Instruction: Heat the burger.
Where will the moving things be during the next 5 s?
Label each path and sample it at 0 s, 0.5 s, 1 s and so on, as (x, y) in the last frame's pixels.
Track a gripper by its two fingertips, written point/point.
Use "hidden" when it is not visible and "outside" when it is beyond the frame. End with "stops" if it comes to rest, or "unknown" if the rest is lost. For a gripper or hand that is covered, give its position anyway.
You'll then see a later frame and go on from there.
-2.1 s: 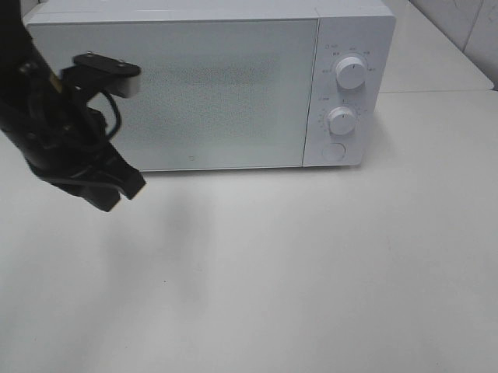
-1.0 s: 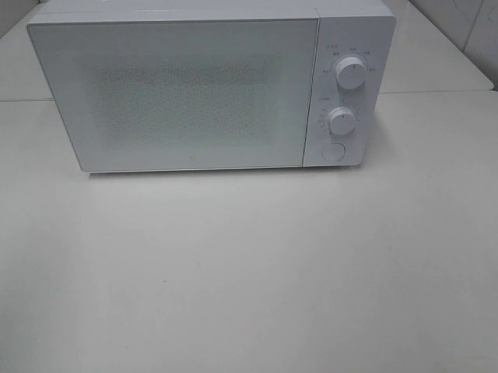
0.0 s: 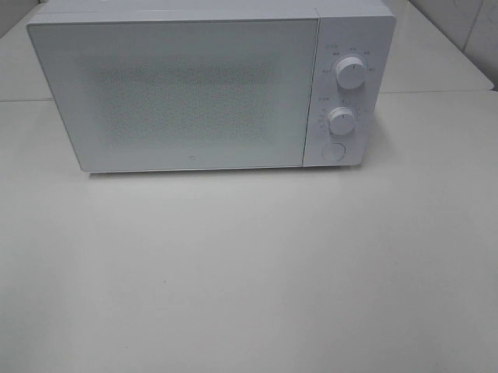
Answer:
right gripper: outside outside outside outside (395, 107)/(437, 101) (378, 114)/(420, 107) (350, 125)/(390, 118) (322, 136)/(360, 129) (323, 130)/(361, 125) (324, 124)/(362, 120) (325, 120)/(362, 117)

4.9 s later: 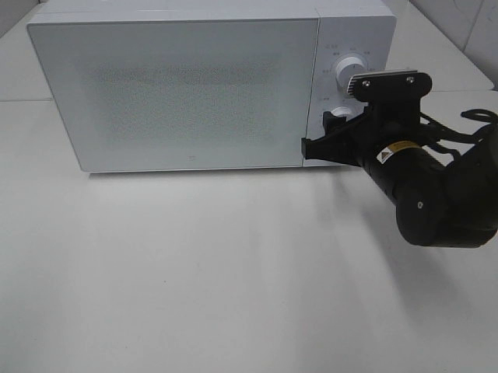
right gripper: (325, 120)/(363, 117) (324, 122)/(361, 119) (323, 124)/(358, 122) (323, 125)/(357, 123) (324, 123)/(355, 122) (329, 115)/(352, 127) (339, 109)/(343, 133) (340, 107)/(340, 134) (333, 104)/(346, 134) (308, 130)/(336, 139) (308, 170)/(334, 168)

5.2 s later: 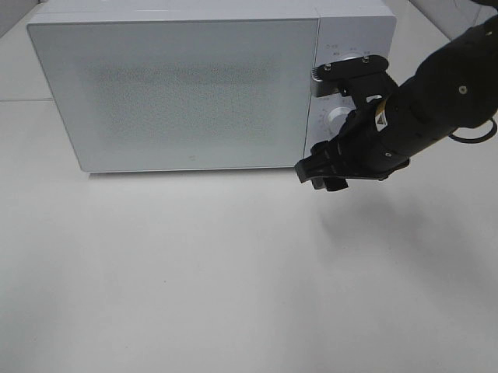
right gripper: (317, 185)/(338, 186) (374, 183)/(413, 186) (420, 181)/(473, 185) outside outside outside outside outside outside outside outside

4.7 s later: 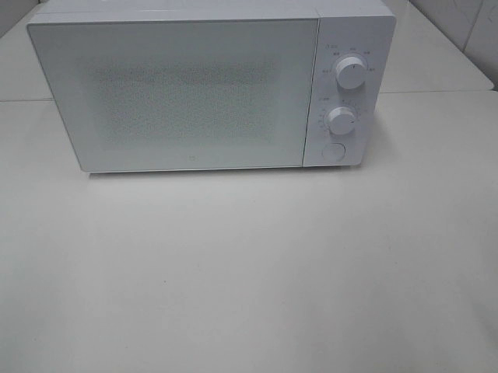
white microwave door: (184, 97) (184, 97) (184, 97) (184, 97) (184, 97) (184, 97) (184, 97) (184, 97) (184, 97) (184, 97) (175, 120)
right gripper: outside outside outside (398, 122)/(414, 119) (352, 138)/(357, 141) (336, 143)/(338, 146) (330, 148)/(332, 151) (324, 153)/(326, 156) (322, 154)/(324, 157) (324, 150)/(326, 153) (324, 150)/(326, 153)

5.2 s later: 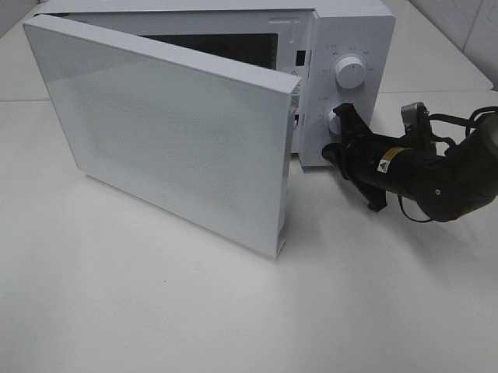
white microwave door: (168, 134) (128, 166) (118, 171) (109, 176) stops
right gripper: (324, 150)/(326, 153) (336, 138)/(338, 141) (327, 145)/(330, 145) (323, 153)/(328, 151) (401, 170)/(419, 176) (394, 191)/(422, 194) (308, 196)/(344, 196) (249, 174)/(282, 180) (217, 152)/(247, 159) (190, 156)/(204, 129) (194, 158)/(202, 119)

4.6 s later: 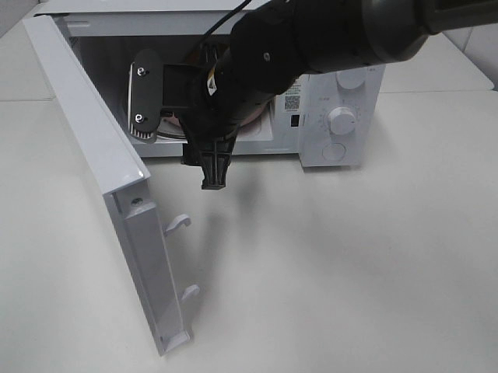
right gripper: (185, 159)/(195, 123) (197, 158)/(204, 119) (208, 157)/(213, 114) (217, 155)/(220, 110) (214, 147)/(218, 104) (214, 144)/(218, 101) (216, 144)/(220, 102) (219, 145)/(223, 103) (219, 147)/(223, 110) (216, 136)/(218, 120) (215, 133)/(217, 123)

